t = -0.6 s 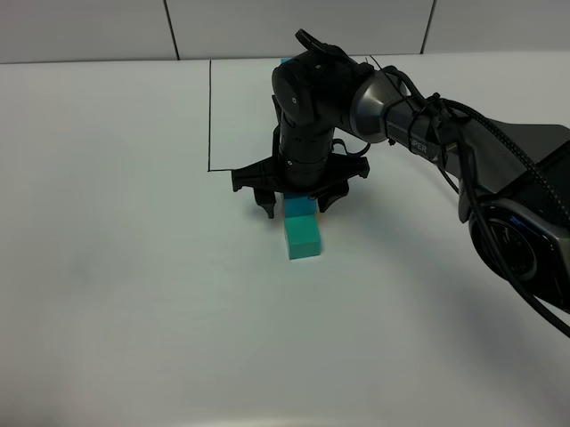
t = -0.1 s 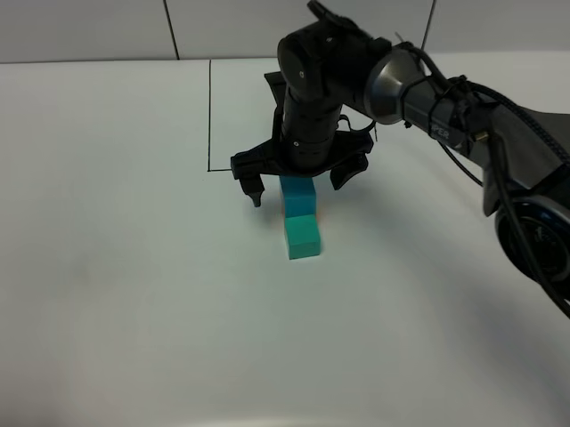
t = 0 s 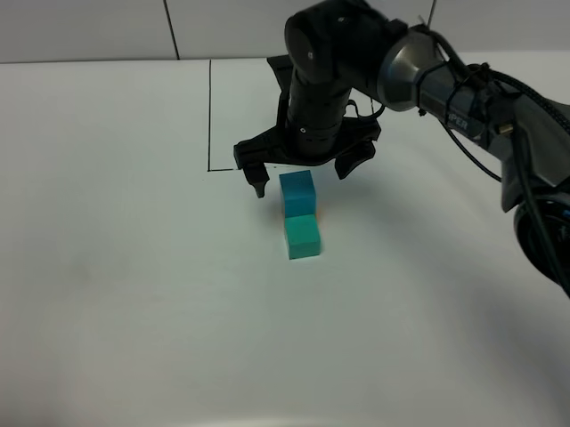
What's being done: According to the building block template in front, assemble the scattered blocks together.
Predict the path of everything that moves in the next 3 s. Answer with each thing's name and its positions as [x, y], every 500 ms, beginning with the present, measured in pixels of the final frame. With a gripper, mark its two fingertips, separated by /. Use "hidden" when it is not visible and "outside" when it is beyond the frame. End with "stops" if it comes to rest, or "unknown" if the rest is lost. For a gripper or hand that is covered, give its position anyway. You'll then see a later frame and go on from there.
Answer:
black robot gripper: [261, 197]/[340, 179] [368, 167]/[455, 160] outside outside outside outside outside

